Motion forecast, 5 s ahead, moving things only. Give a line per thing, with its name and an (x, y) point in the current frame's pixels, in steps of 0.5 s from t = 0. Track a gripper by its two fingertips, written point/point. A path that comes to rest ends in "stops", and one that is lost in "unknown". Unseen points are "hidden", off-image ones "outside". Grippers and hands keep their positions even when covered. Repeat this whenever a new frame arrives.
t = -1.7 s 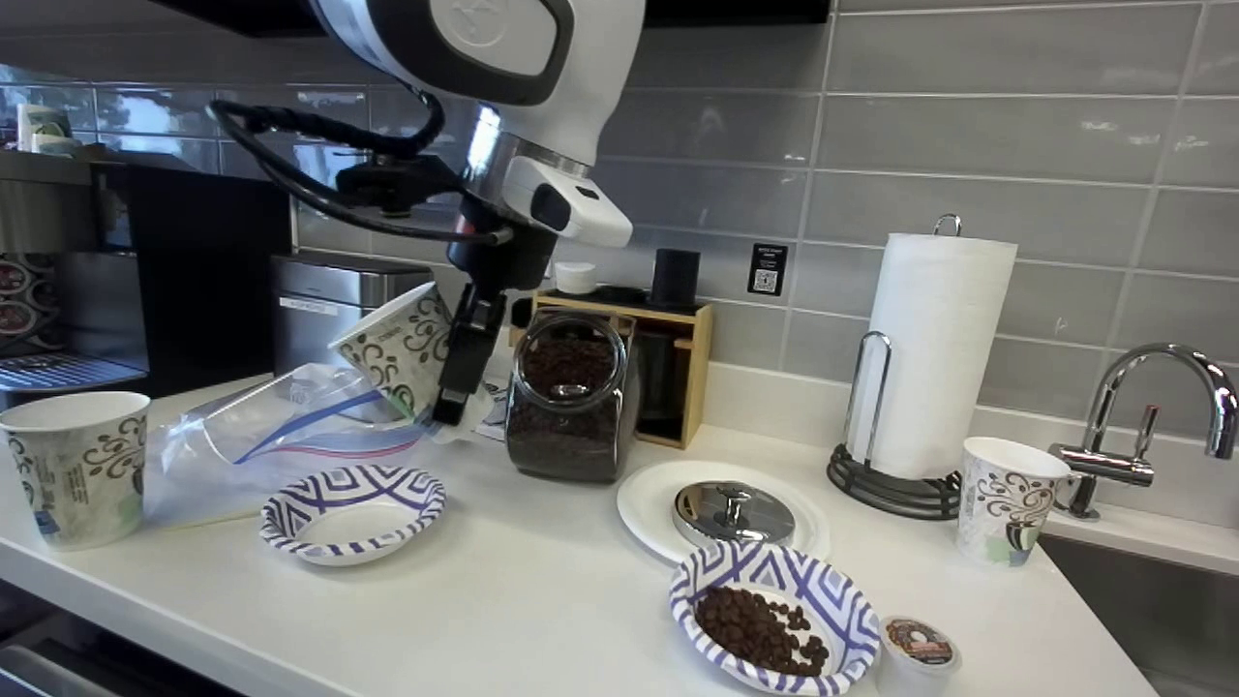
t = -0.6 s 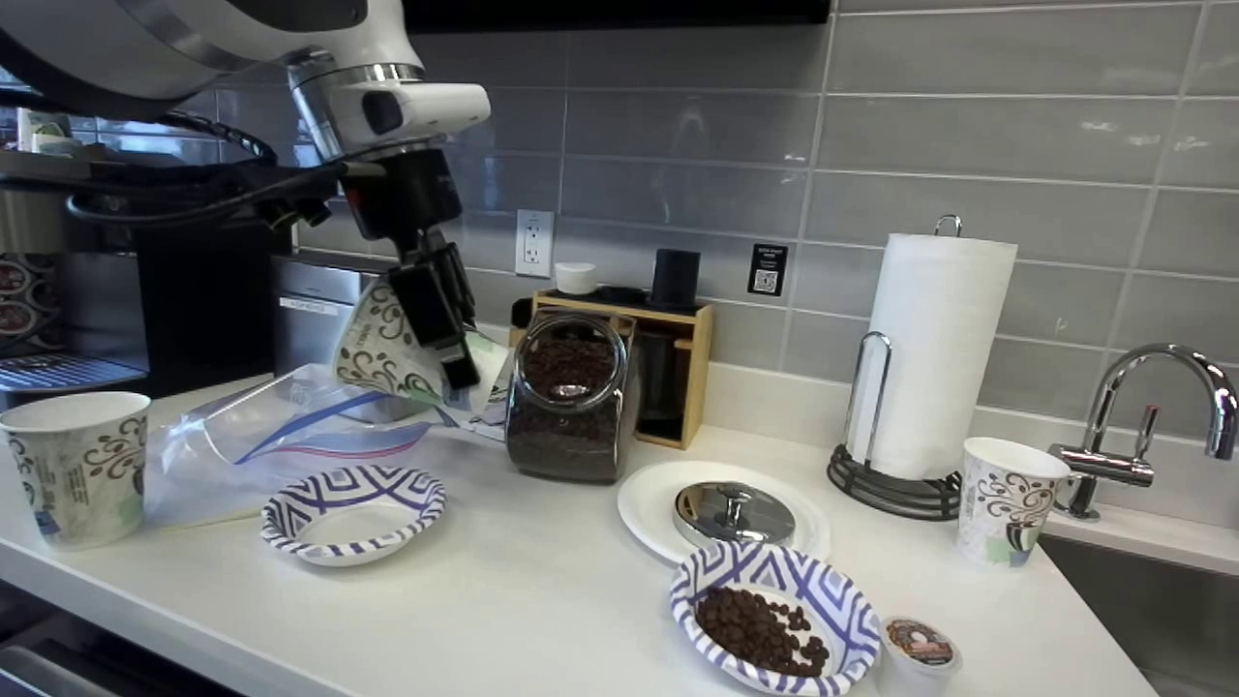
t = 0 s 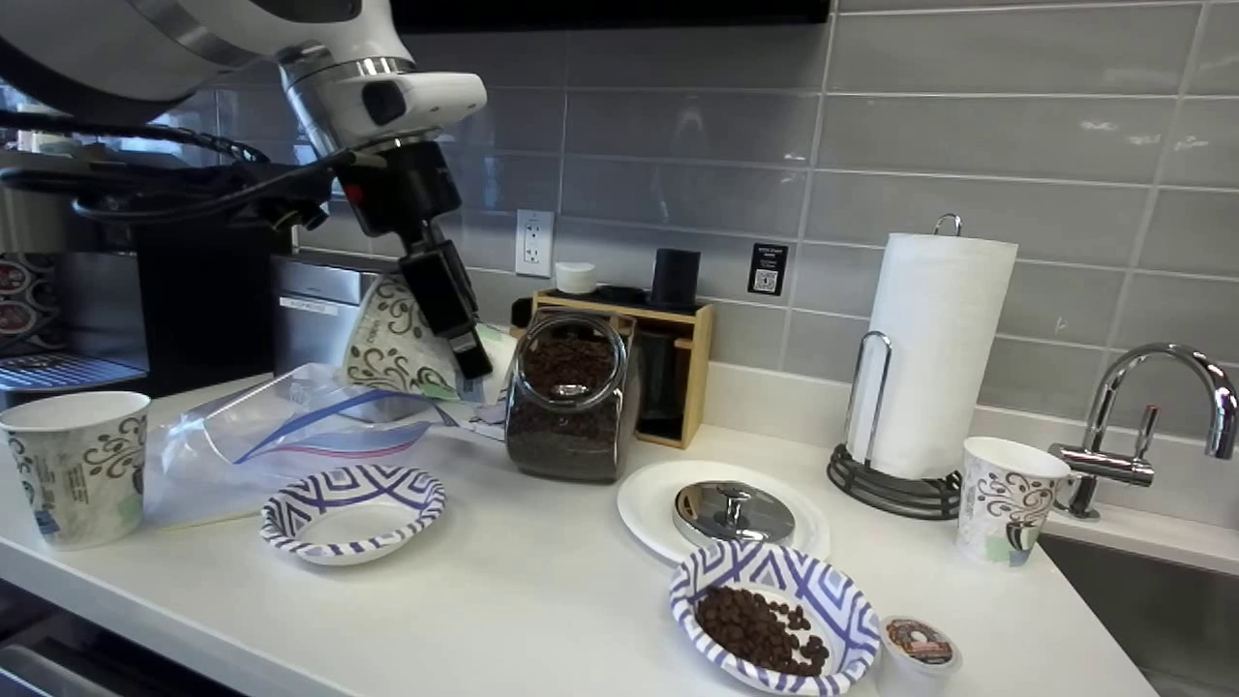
patterned paper cup: (426, 348) (421, 329) (416, 310) (410, 292) (402, 280) (402, 270) (406, 262) (421, 267) (468, 297) (504, 343) (444, 392)
single coffee bean: hidden hidden hidden hidden hidden (572, 536) (621, 552) stops
gripper: (483, 371)/(482, 354) (494, 334)/(490, 327) (482, 307)/(489, 307) (466, 274)/(480, 278) (457, 250)/(472, 259) (455, 234)/(473, 247) (458, 218)/(476, 235) (463, 217)/(481, 234) (529, 288)/(527, 281) (566, 357)/(556, 329) (492, 461)/(491, 417)

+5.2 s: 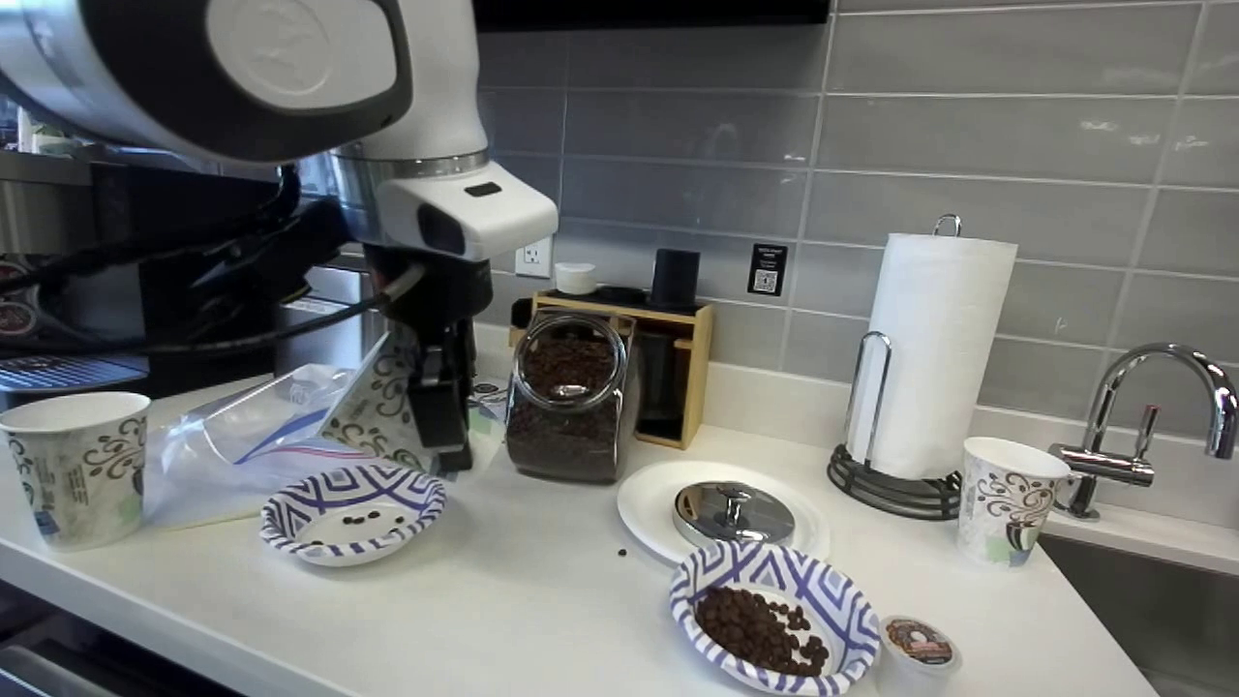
patterned paper cup: (405, 410) (398, 385) (393, 362) (388, 380) (396, 430) (418, 472) (439, 515) (452, 540) (460, 558) stops
gripper: (457, 463)/(462, 418) (453, 419)/(461, 376) (445, 431)/(454, 386) (419, 453)/(438, 404) (415, 517)/(448, 463) (423, 566)/(462, 510) (422, 607)/(464, 545) (428, 628)/(471, 566) (435, 641)/(476, 579) (437, 655)/(495, 563) (456, 652)/(510, 556)

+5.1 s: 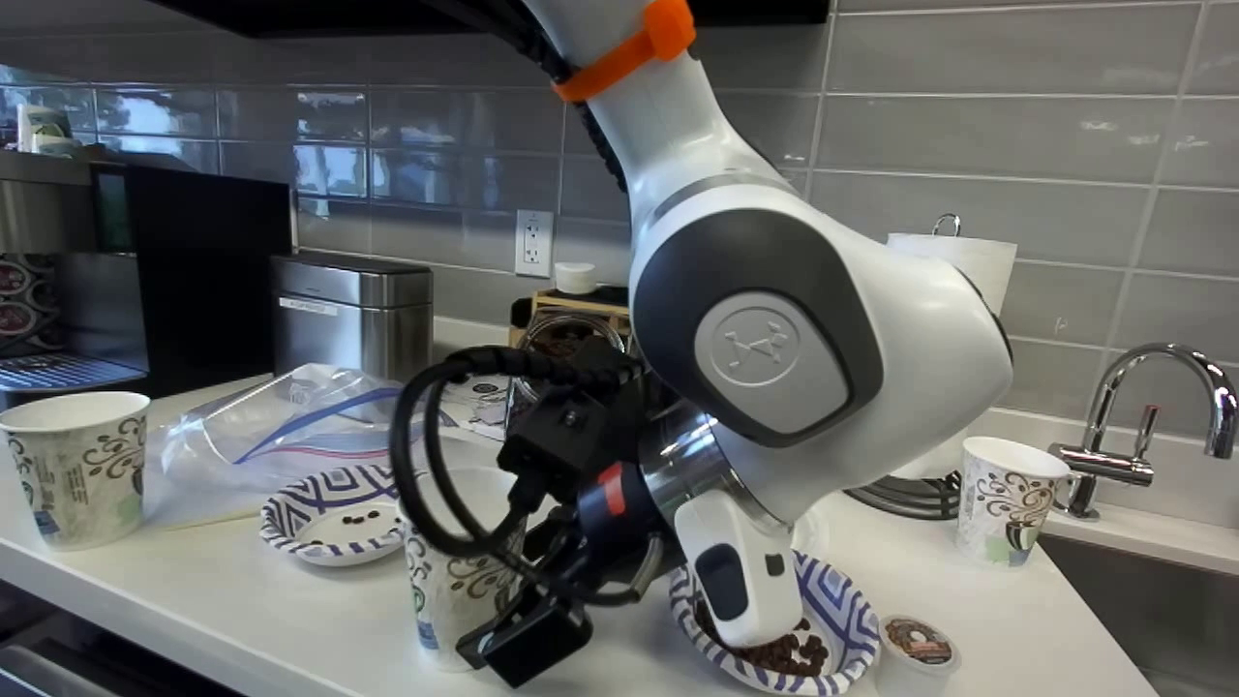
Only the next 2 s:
gripper: (466, 656)/(517, 558) (554, 666)/(568, 565) (628, 545)/(600, 465) (586, 409)/(527, 345) (533, 305)/(442, 262)

